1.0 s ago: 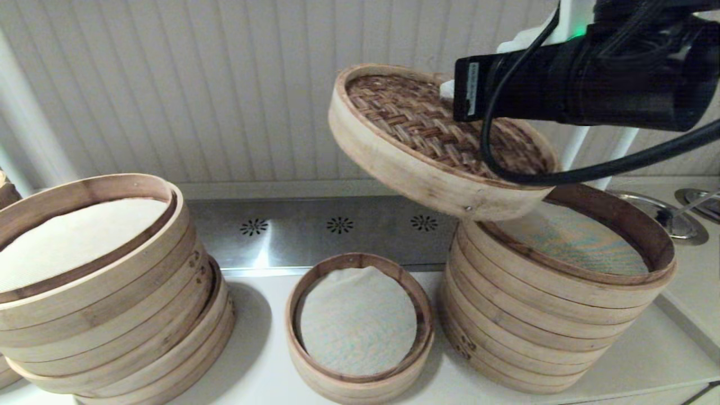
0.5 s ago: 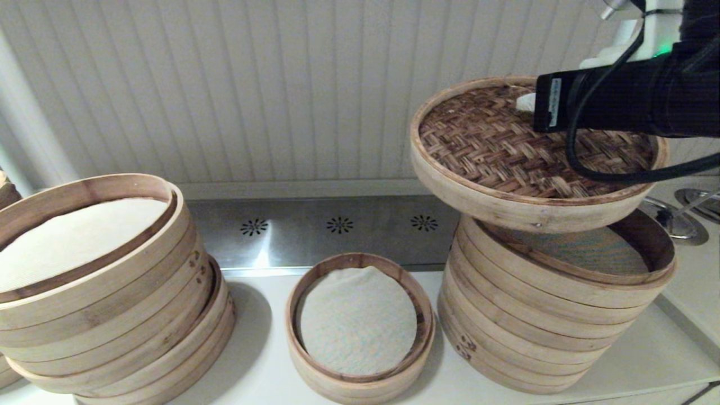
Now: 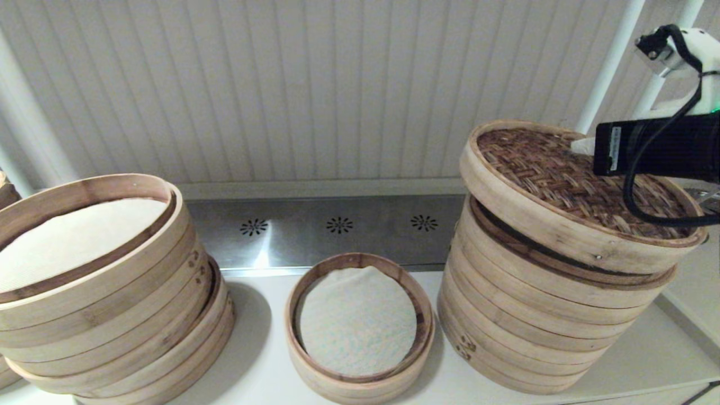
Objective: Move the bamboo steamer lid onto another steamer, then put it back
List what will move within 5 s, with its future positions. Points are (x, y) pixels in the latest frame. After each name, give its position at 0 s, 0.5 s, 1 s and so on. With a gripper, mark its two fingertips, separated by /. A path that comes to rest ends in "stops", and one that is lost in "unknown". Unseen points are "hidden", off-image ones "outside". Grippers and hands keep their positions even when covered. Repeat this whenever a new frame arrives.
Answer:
woven bamboo steamer lid: (582, 197) (578, 205) (575, 214) (571, 216) (576, 220) (579, 220) (581, 220) (584, 217) (583, 218) stops
robot's right gripper: (567, 146)/(569, 146) (559, 164)/(561, 163) (551, 170)/(553, 169) (556, 164)/(558, 164) (558, 174)/(561, 174) (569, 179)/(571, 179) (570, 178)/(572, 178) (572, 166)/(574, 166) (571, 173)/(574, 173) (569, 179)/(571, 179) (557, 185)/(581, 185)

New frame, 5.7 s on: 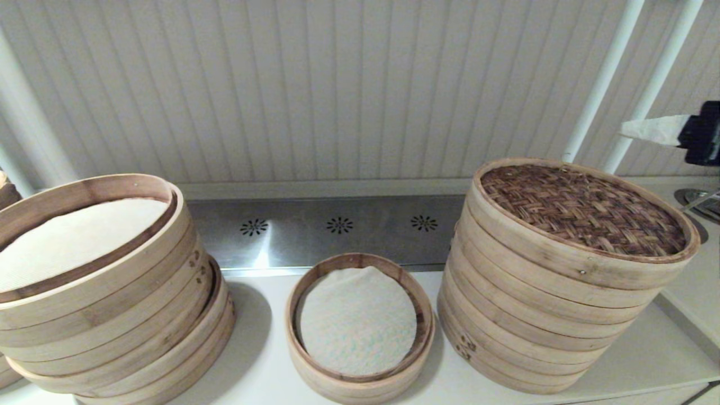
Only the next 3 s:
robot's right gripper: (615, 129)/(666, 132) outside outside outside outside outside outside

